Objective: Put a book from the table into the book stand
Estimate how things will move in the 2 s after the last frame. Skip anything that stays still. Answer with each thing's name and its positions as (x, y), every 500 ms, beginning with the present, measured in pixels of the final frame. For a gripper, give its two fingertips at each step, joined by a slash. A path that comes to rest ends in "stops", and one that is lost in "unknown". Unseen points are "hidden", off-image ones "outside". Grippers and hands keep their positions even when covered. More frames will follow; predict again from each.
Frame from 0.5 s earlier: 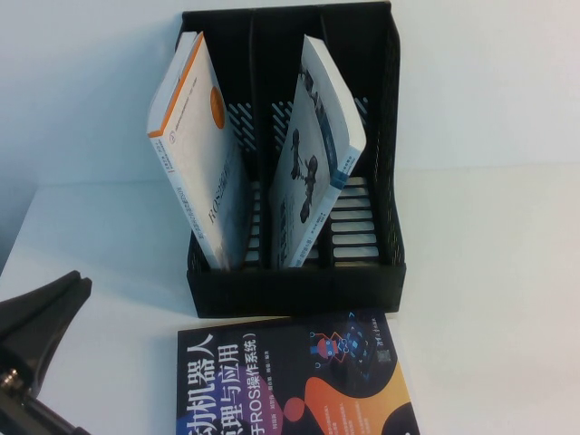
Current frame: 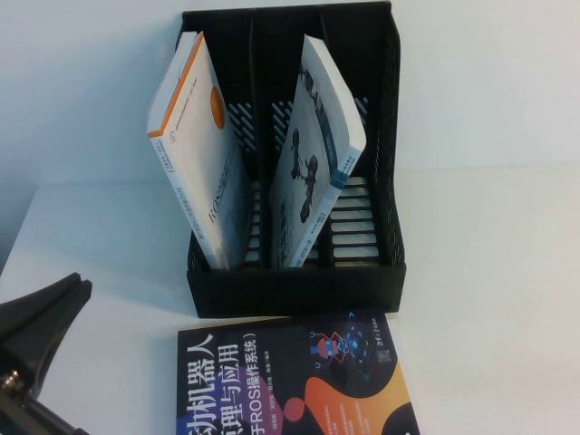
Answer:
robot's left gripper: (96, 279)/(96, 279) (23, 300)/(23, 300) outside outside outside

